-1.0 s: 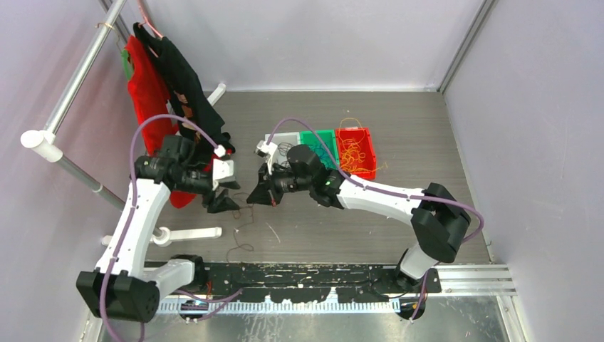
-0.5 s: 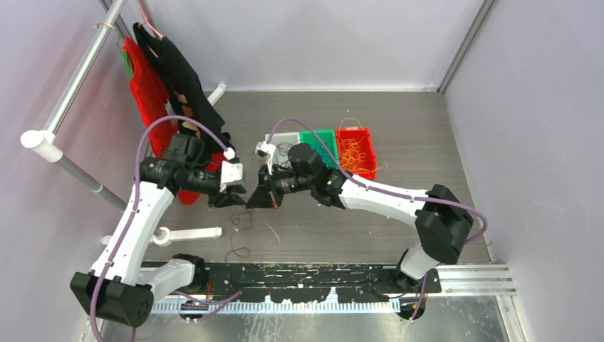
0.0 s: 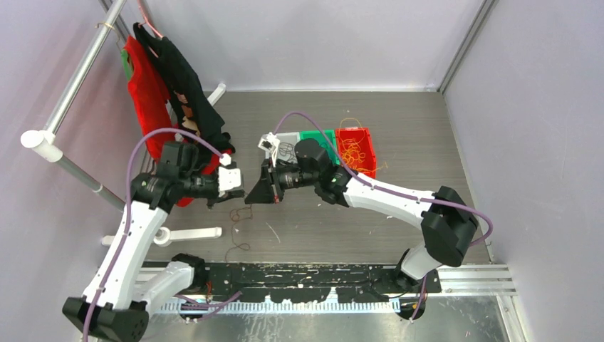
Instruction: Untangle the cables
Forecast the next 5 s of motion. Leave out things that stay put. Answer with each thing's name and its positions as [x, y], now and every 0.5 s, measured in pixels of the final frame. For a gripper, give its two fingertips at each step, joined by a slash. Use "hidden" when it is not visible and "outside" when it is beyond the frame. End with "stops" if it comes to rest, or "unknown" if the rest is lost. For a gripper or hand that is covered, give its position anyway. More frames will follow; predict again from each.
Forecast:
thin brown cable: [240, 227] [248, 199] [253, 172] [253, 154] [253, 162] [254, 163] [262, 153] [277, 128] [282, 155] [283, 162] [283, 162]
robot's left gripper: [245, 193]/[245, 194] [248, 162]/[248, 162] [247, 139]/[247, 139] [242, 120]/[243, 120] [244, 125]/[245, 125] [246, 125]/[246, 125] [255, 121]/[256, 122] [275, 102]/[275, 103] [287, 121]/[287, 121] [287, 146]/[287, 146] [280, 130]/[283, 151]
robot's right gripper: [245, 201]/[246, 200] [241, 169]/[243, 169] [243, 176]/[243, 176] [253, 193]/[257, 190] [255, 171]/[269, 158] [251, 172]/[255, 168] [283, 155]/[295, 150] [321, 145]/[336, 142] [328, 150]/[343, 149] [336, 152]/[351, 151] [337, 152]/[352, 151]

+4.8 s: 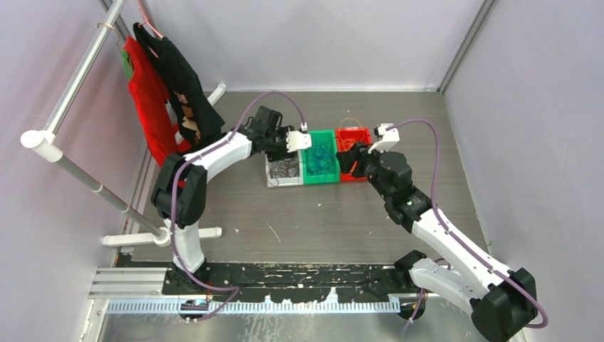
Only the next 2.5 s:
robot's left gripper: [282, 142]/[284, 156] [266, 112]/[276, 137] [215, 169]/[237, 178] [214, 181]/[237, 188] [214, 170]/[237, 176] [211, 165]/[235, 170]
robot's right gripper: [338, 153]/[353, 152] [333, 150]/[359, 150] [405, 148]/[429, 166] [419, 176]/[440, 194] [393, 166]/[417, 176] [393, 164]/[417, 173]

